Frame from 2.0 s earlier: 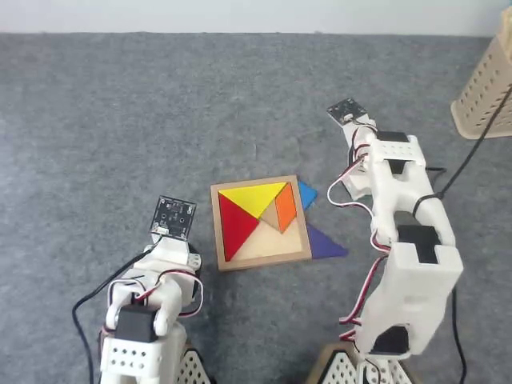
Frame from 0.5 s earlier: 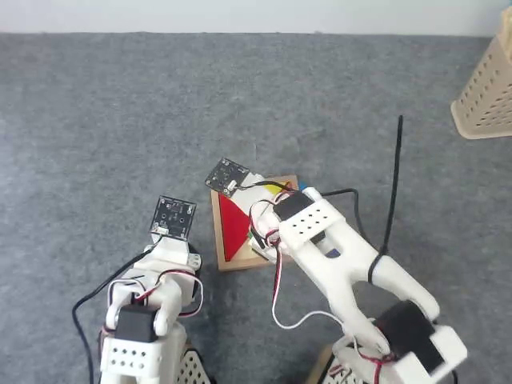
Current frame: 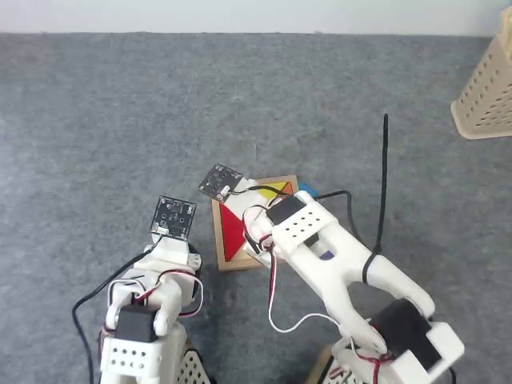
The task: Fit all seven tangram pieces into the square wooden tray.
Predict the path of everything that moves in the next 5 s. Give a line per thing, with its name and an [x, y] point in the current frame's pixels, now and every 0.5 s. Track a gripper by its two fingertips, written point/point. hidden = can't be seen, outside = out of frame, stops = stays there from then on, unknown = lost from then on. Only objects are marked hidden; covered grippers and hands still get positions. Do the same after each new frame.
purple triangle piece: [323, 245] [323, 245] [323, 245] [323, 245] [323, 245] [323, 245] [323, 245] [327, 244] [337, 241] [348, 239] [348, 233]
right gripper: [256, 246]/[272, 226] [255, 246]/[271, 226] [255, 246]/[273, 224] [256, 246]/[274, 222] [278, 236]/[298, 215] [300, 227]/[322, 208] [316, 232]/[339, 214] [324, 245]/[347, 230] [331, 236]/[357, 232] [339, 227]/[366, 233] [338, 222]/[365, 232]

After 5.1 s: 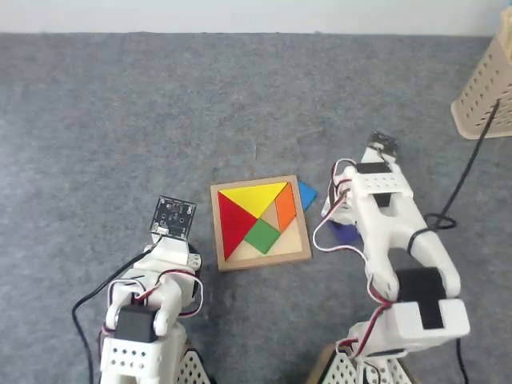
purple triangle piece: [348, 232] [350, 231] [351, 229] [350, 226] [346, 223] [344, 223] [346, 222] [356, 226] [362, 228] stops
right gripper: [338, 221]/[365, 231] [339, 220]/[366, 228] [340, 219]/[368, 226] [342, 219]/[370, 220] [346, 208]/[374, 203] [331, 217]/[371, 213] [332, 223]/[374, 219] [344, 229]/[380, 221] [352, 230]/[383, 221] [352, 227]/[380, 221] [352, 229]/[375, 225]

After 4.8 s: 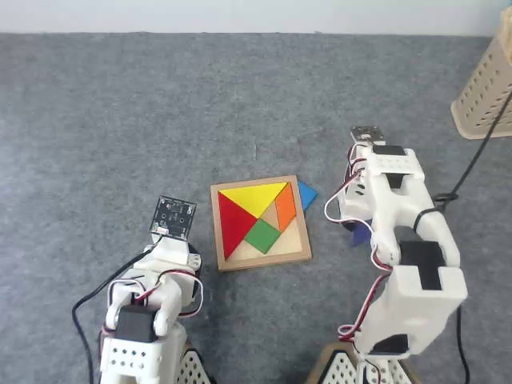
purple triangle piece: [362, 228] [362, 228] [353, 228] [312, 230] [287, 231] [286, 236] [287, 240] stops
right gripper: [352, 229]/[378, 223] [352, 228]/[375, 225] [343, 226]/[365, 223] [301, 227]/[324, 223] [276, 229]/[299, 226] [276, 232]/[299, 230] [277, 236]/[299, 230] [280, 235]/[304, 226] [291, 224]/[315, 214] [304, 208]/[329, 198] [318, 192]/[342, 182]

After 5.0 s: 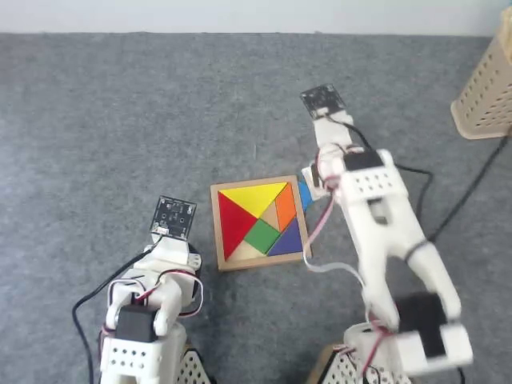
small blue triangle piece: [306, 194] [306, 194] [307, 197] [310, 200] hidden hidden hidden [327, 203] hidden hidden hidden
right gripper: [318, 192]/[342, 182] [313, 194]/[334, 180] [303, 199]/[326, 186] [306, 202]/[328, 190] [314, 206]/[333, 195] [321, 210]/[338, 200] [325, 210]/[341, 201] [323, 209]/[338, 199] [284, 230]/[296, 217] [251, 251]/[258, 235] [247, 258]/[249, 241]

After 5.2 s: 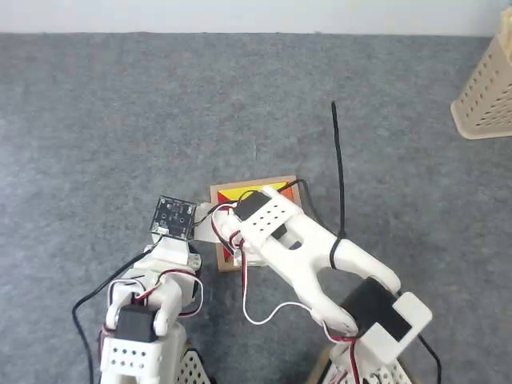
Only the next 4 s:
right gripper: [247, 259]/[249, 242] [248, 255]/[252, 236] [250, 250]/[256, 230] [278, 252]/[289, 235] [307, 254]/[323, 240] [327, 257]/[341, 247] [345, 261]/[356, 255] stops

